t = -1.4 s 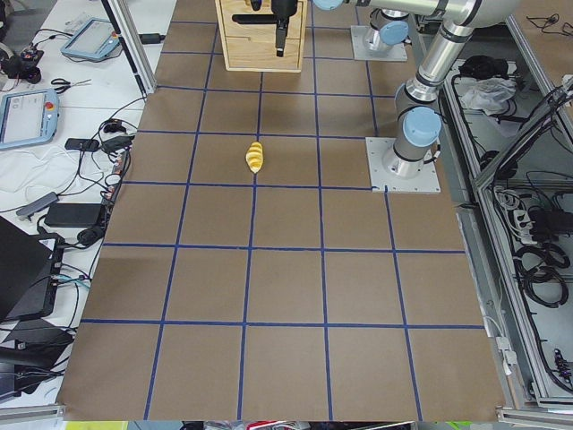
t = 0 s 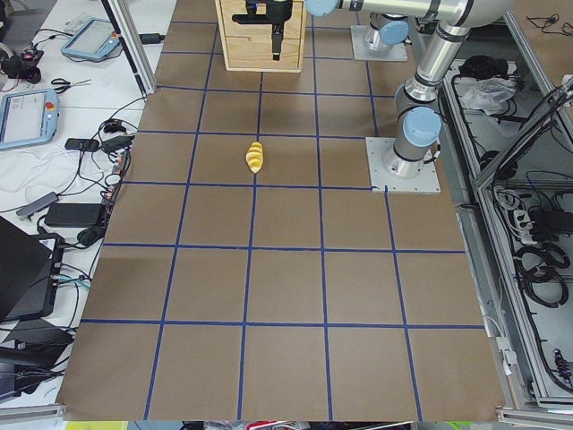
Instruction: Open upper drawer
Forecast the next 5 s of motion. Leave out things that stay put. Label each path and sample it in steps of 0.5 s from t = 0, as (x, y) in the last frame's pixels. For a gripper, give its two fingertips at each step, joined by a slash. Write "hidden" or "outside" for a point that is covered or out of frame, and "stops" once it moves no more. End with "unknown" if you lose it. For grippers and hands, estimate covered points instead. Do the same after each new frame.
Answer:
black robot gripper: (276, 60)/(277, 53) (272, 54)/(274, 47) (269, 48)/(271, 42) (266, 44)/(268, 39) (263, 41)/(264, 37) (260, 44)/(262, 39) (258, 47)/(259, 42) (256, 50)/(257, 45) (253, 55)/(254, 49) (252, 58)/(252, 53) (252, 61)/(252, 55)

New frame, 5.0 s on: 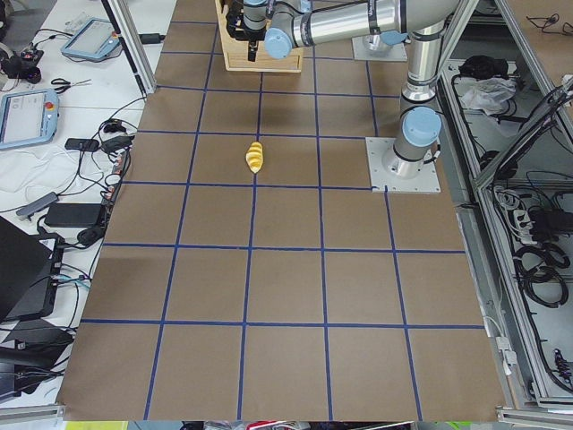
black robot gripper: (252, 61)/(252, 56) (251, 65)/(252, 60) (250, 69)/(251, 63) (250, 70)/(251, 64) (254, 63)/(255, 58) (265, 61)/(266, 55) (277, 59)/(277, 52) (274, 59)/(274, 52) (269, 60)/(269, 53) stops

